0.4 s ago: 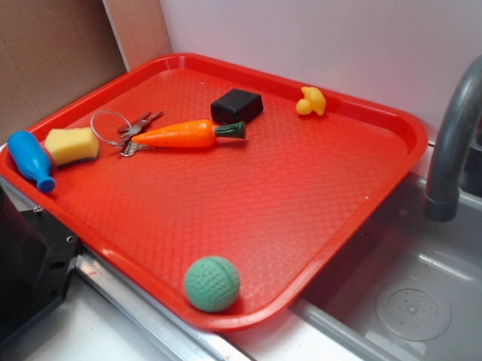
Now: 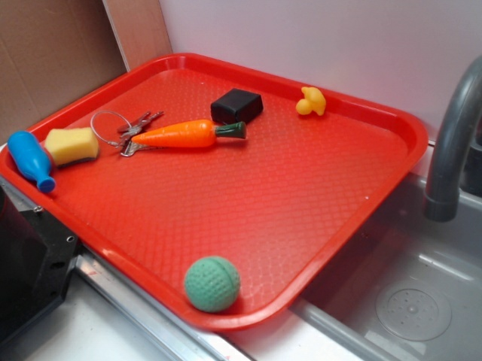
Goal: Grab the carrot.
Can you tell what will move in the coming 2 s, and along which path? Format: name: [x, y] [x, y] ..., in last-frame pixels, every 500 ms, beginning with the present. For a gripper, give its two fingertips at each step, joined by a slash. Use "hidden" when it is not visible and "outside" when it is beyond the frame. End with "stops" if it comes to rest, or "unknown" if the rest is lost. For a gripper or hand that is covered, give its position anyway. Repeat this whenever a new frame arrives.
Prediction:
orange toy carrot: [191, 135] [191, 135] [189, 136] [177, 128] [123, 73]
robot's right gripper: outside [147, 42]/[171, 66] [191, 97]/[210, 126] [202, 135]/[216, 158] [162, 81]/[180, 101]

